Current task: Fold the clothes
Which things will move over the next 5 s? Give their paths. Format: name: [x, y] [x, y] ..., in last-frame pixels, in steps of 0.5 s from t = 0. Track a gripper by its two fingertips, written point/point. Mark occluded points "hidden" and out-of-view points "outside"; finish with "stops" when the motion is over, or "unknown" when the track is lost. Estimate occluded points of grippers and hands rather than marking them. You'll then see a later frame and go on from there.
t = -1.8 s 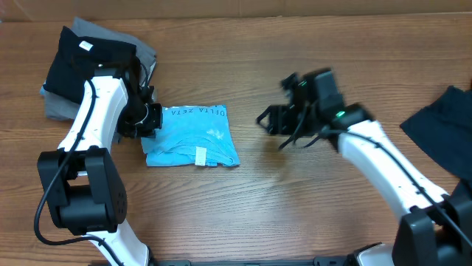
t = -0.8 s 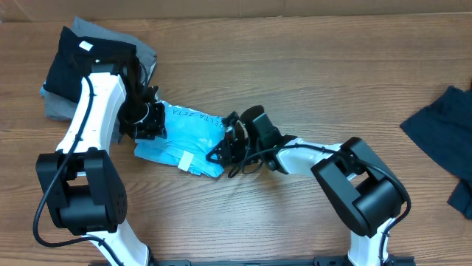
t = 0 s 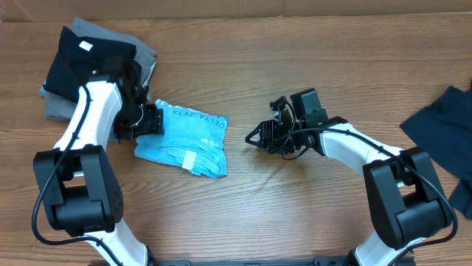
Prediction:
light blue folded T-shirt: [184, 140] [219, 154] [229, 162] [230, 163] [231, 164] [237, 174] [170, 83] [98, 58] [93, 62] [87, 64] [87, 64]
robot's left gripper: [139, 136]/[163, 133] [191, 151]/[194, 151] [193, 153]/[200, 152] [172, 146]/[199, 144] [204, 159]/[225, 157] [217, 170]/[218, 170] [153, 65]/[155, 64] [66, 90]/[86, 70] [7, 102]/[29, 71] [97, 97]/[148, 108] [95, 136]/[153, 151]
robot's right gripper: [247, 141]/[257, 145] [256, 136]/[266, 140] [249, 160]/[250, 160] [250, 170]/[252, 171] [250, 170]/[252, 171] [261, 174]/[263, 175] [282, 145]/[285, 146] [285, 153]/[288, 155] [289, 149]/[294, 150] [315, 107]/[355, 99] [331, 152]/[372, 144]

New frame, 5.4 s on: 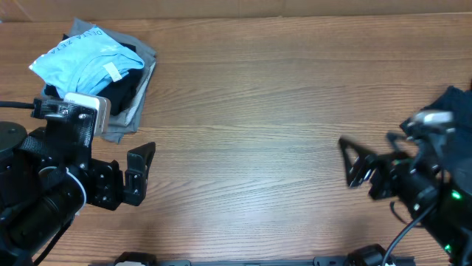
robot's left gripper: [95, 134]/[153, 149] [94, 135]/[152, 148] [94, 135]/[152, 148] [94, 135]/[152, 148] [92, 131]/[151, 145] [89, 79]/[151, 96] [103, 149]/[153, 153] [123, 153]/[165, 156] [125, 156]/[166, 159] stops
robot's right gripper: [344, 139]/[389, 133] [341, 149]/[383, 143] [328, 153]/[366, 144] [324, 157]/[361, 148] stops

